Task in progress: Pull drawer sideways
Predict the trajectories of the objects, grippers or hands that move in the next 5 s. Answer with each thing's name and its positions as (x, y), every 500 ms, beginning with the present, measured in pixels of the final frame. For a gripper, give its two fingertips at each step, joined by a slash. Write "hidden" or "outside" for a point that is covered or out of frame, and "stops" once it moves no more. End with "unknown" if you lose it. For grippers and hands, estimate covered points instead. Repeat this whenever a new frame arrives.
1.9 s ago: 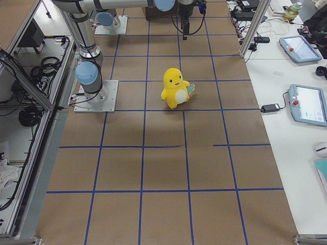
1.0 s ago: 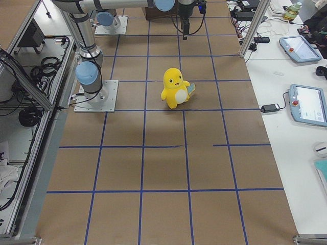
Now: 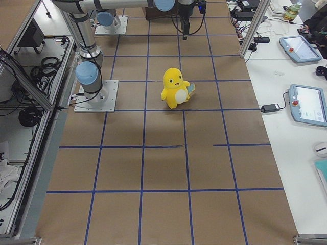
robot's left gripper: outside outside outside outside outside outside/(176, 4) outside/(175, 7) outside/(175, 6) outside/(175, 3) outside/(174, 1) outside/(173, 1)

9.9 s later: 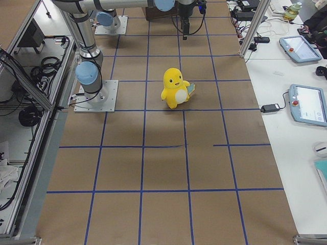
robot's left gripper: outside outside outside outside outside/(170, 1) outside/(170, 1) outside/(171, 2) (171, 1)/(171, 3) (171, 1)/(171, 3) (172, 2)/(172, 5) (173, 3)/(173, 6)

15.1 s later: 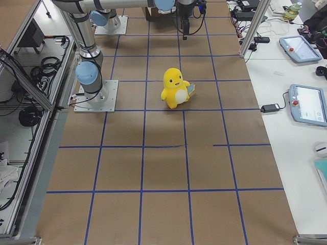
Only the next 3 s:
robot's left gripper: (174, 2)/(175, 8) outside/(177, 8) outside/(181, 3) outside outside outside outside

